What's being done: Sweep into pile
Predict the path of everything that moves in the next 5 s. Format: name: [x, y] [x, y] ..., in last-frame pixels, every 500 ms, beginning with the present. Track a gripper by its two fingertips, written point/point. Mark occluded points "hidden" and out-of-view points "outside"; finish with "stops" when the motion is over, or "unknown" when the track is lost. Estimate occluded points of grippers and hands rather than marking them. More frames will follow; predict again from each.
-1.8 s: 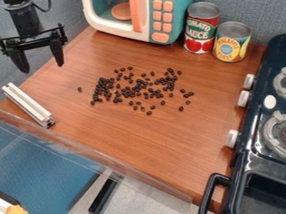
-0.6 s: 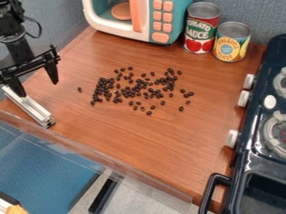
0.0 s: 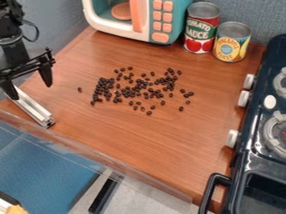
silver aluminum bar: [28, 105] [28, 105] [28, 105] [28, 105] [23, 108] [25, 95] [71, 86] [127, 82] [182, 77] [207, 80] [208, 87]
black robot gripper: [16, 100]/[49, 86] [17, 103]/[48, 87] [13, 108]/[44, 92] [16, 114]/[41, 102] [13, 114]/[34, 106] [14, 99]/[37, 93] [59, 89]/[82, 85] [114, 84]/[135, 80] [170, 78]/[188, 75] [194, 80]/[211, 78] [196, 86]/[212, 83]

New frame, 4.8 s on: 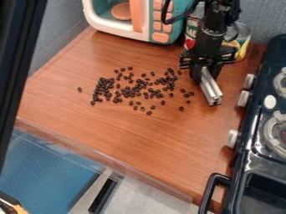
silver aluminum bar: [209, 85] [207, 89] [196, 91] [173, 90] [150, 89] [126, 88] [112, 85] [100, 81] [108, 81] [147, 85] [170, 117]
black beans: [136, 88] [136, 88] [135, 88] [132, 89] [121, 89] [106, 90] [93, 92] [80, 93] [72, 93] stops
black robot gripper: [197, 84]/[213, 82] [194, 88]/[211, 86] [184, 90]/[200, 88] [162, 89]/[178, 86] [140, 88]/[156, 86] [116, 88]/[132, 85] [102, 86]/[119, 83] [91, 84]/[108, 80] [99, 84]/[116, 80] [136, 87]/[155, 84] [160, 115]/[180, 116]

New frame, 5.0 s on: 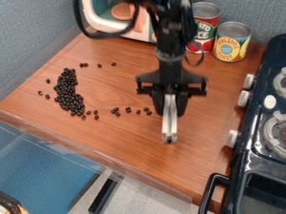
silver aluminum bar: [170, 117] [159, 117] [147, 117] [141, 116] [151, 113] [149, 119] [144, 119] [110, 114] [83, 109] [82, 94] [97, 74]
black beans: [72, 93] [72, 93] [72, 93] [72, 93] [72, 93] [72, 93] [72, 93] [71, 93] [65, 94] [62, 94] [62, 94]
black robot gripper: [160, 115]/[180, 116] [150, 114]/[170, 116] [140, 114]/[159, 116] [134, 112]/[153, 115] [143, 109]/[163, 112] [143, 116]/[161, 118] [138, 115]/[155, 118] [105, 110]/[122, 113] [79, 104]/[95, 107] [76, 90]/[94, 93] [89, 71]/[109, 74]

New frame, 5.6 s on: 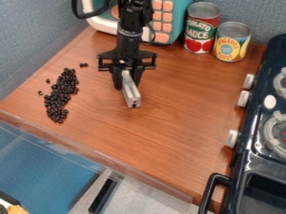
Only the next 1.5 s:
silver aluminum bar: [130, 88] [120, 65] [124, 59] [129, 63]
black robot gripper: [118, 89]/[135, 87] [110, 69]/[125, 65] [115, 64]/[130, 60] [120, 67]/[135, 63]

